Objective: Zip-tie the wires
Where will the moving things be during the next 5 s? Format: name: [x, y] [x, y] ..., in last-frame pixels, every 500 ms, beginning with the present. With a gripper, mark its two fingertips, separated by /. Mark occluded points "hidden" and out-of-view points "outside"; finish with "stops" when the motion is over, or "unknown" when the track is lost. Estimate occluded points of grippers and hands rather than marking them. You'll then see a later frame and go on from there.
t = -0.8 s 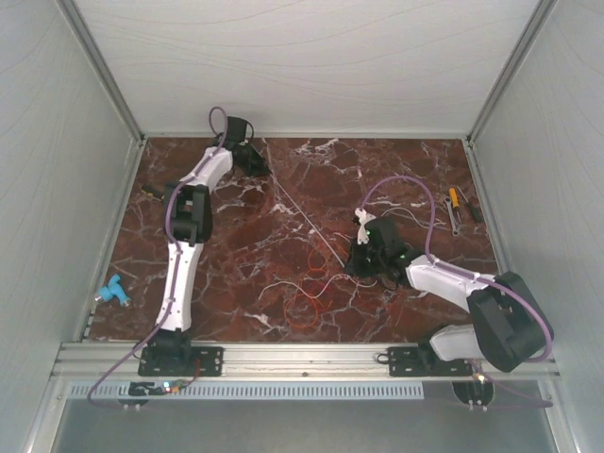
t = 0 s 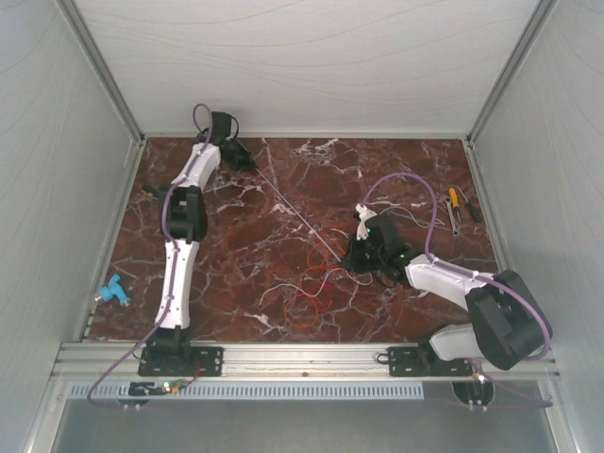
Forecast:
white zip tie: [300, 216] [307, 211] [315, 207] [317, 208] [319, 211] stops
robot's left gripper: [255, 167]/[255, 167] [252, 156]/[252, 156] [244, 167]/[256, 152] [227, 144]/[246, 124] [216, 139]/[239, 121] [191, 202]/[223, 201] [189, 237]/[221, 239] [184, 228]/[214, 227] [193, 218]/[221, 219] stops
robot's right gripper: [342, 265]/[342, 265] [340, 251]/[340, 251] [342, 264]/[345, 263] [326, 241]/[347, 237] [329, 162]/[361, 151] [365, 158]/[399, 151] [396, 229]/[428, 227] [404, 235]/[434, 234] [399, 219]/[427, 216] [399, 221]/[427, 220] [389, 224]/[416, 223]

